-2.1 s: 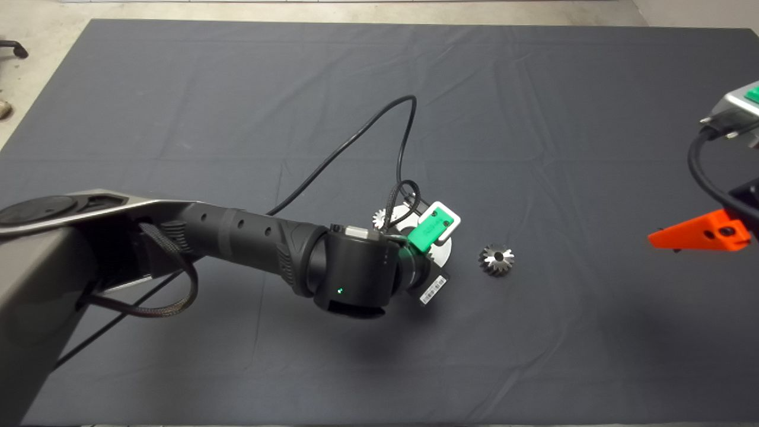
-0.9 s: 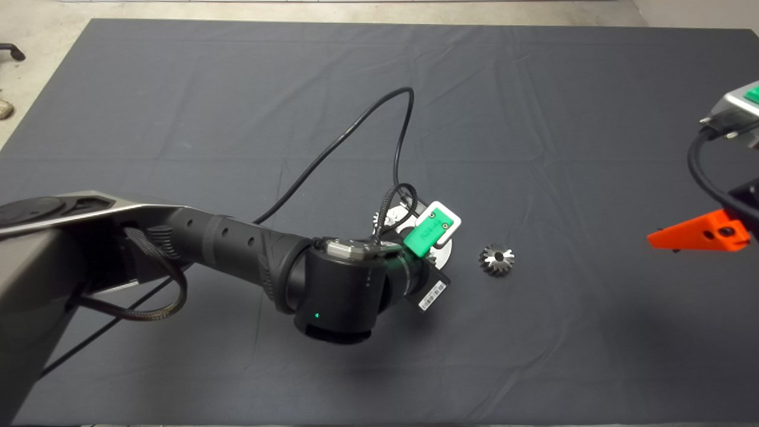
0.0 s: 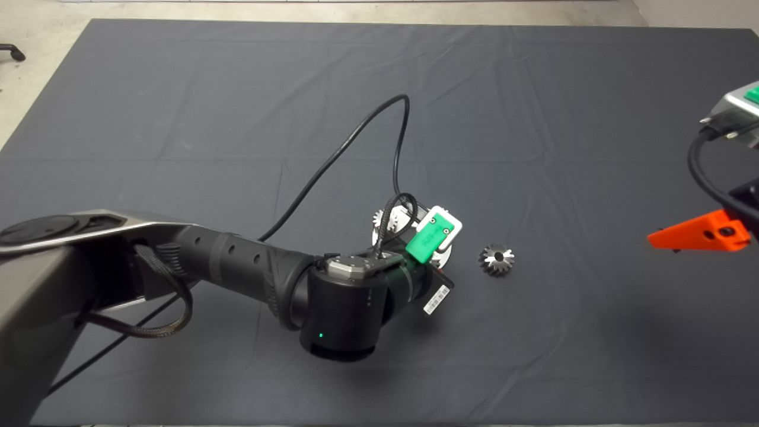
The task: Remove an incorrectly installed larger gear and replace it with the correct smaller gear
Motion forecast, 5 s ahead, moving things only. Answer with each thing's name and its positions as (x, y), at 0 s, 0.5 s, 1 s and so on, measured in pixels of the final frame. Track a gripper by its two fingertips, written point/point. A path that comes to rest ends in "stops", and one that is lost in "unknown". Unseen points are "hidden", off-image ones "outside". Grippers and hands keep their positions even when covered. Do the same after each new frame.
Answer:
small silver gear: (427, 262) (427, 262) (426, 262) (426, 262) (425, 262) (423, 262) (422, 263) (421, 263) (421, 263) (408, 267) (410, 267)
robot's left gripper: (422, 254)/(438, 266) (421, 254)/(437, 266) (420, 256)/(436, 267) (421, 255)/(436, 266) (421, 255)/(436, 266) (419, 256)/(434, 268) (419, 257)/(434, 268) (418, 256)/(433, 268) (418, 256)/(433, 268) (403, 260)/(418, 270) (403, 260)/(418, 271)

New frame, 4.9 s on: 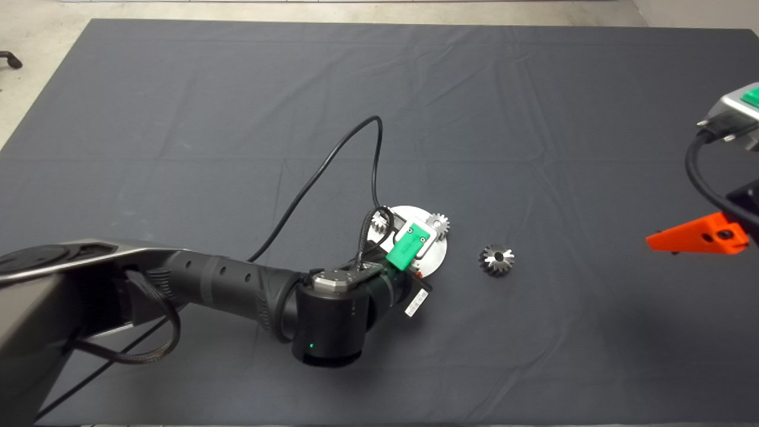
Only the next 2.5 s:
robot's left gripper: (403, 260)/(418, 271) (405, 260)/(420, 272) (409, 260)/(429, 275) (412, 260)/(437, 280) (385, 236)/(418, 260) (220, 254)/(266, 272)
robot's right gripper: (658, 241)/(730, 208) (658, 241)/(730, 208) (658, 241)/(730, 208) (658, 241)/(730, 208) (660, 241)/(733, 209) (666, 280)/(737, 254)

